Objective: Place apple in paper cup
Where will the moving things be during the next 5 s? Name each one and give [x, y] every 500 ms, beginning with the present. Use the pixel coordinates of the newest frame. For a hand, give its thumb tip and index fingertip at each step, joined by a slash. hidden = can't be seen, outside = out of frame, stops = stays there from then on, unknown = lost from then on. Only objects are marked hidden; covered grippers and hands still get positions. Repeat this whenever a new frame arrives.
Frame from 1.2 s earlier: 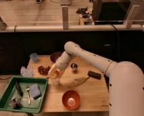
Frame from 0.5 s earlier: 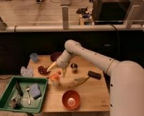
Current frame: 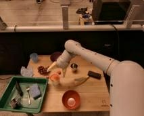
red bowl: [71, 100] [71, 100] [71, 100] [71, 100] [71, 100] [71, 100] [71, 100] [71, 100] [73, 100] [78, 99] [81, 99]
human hand: outside outside outside outside outside outside outside outside [50, 106]/[54, 102] [54, 90]/[60, 88] [51, 86]/[61, 83]

